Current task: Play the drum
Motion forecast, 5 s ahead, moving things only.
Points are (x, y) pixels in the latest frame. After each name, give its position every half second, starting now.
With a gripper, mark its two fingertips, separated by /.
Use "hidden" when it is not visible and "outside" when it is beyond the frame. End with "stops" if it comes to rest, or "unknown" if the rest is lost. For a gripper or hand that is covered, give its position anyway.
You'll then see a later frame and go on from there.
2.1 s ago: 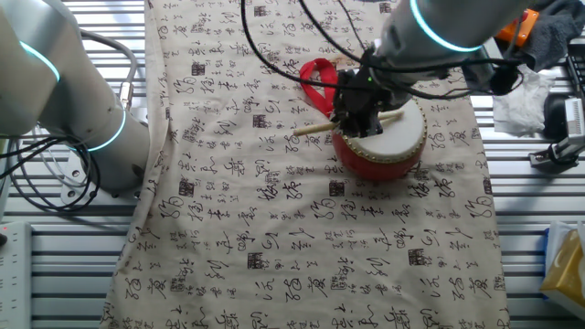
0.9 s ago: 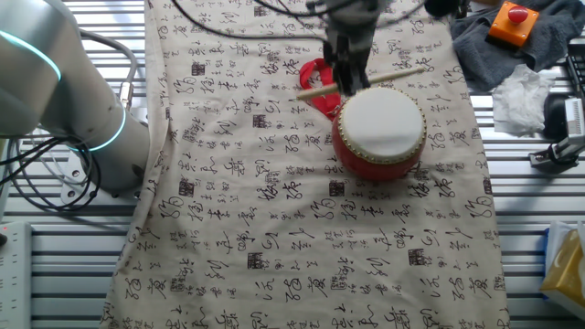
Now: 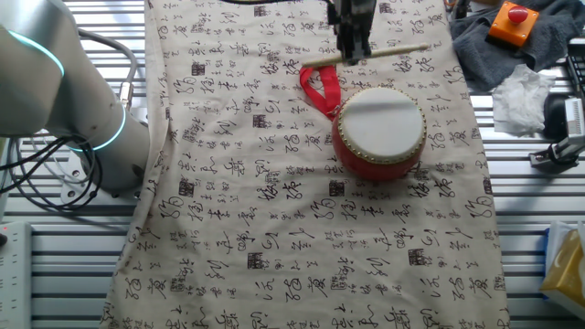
wooden drumstick: (365, 56) (364, 41) (363, 36) (363, 33) (362, 32) (361, 30) (361, 28) (360, 25) hidden hidden hidden
gripper: (347, 56)/(348, 61) (345, 42)/(346, 48) (344, 33)/(344, 39) (344, 34)/(344, 39) (343, 34)/(344, 39) (343, 34)/(345, 39) (343, 34)/(344, 39) (343, 32)/(344, 37) (346, 17)/(347, 22) (343, 3)/(343, 7) outside

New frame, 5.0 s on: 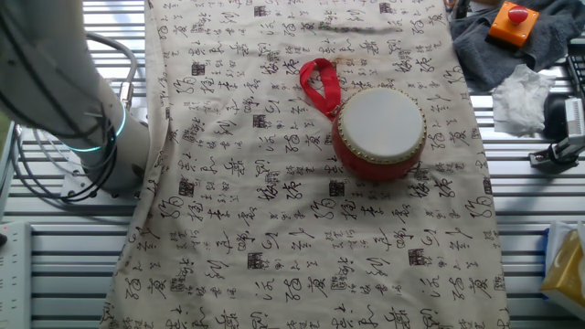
wooden drumstick: hidden hidden (347, 0) (347, 0) (347, 0) (340, 0) (336, 0) (340, 0) (346, 2) (348, 13) (348, 16)
gripper: outside (331, 2)/(331, 6) (331, 4)/(331, 7) (331, 4)/(331, 8) (330, 4)/(331, 8) (329, 0)/(329, 4) (330, 0)/(330, 4) (329, 0)/(330, 4) (332, 9)/(333, 13) (334, 17)/(335, 21) (333, 21)/(334, 25)

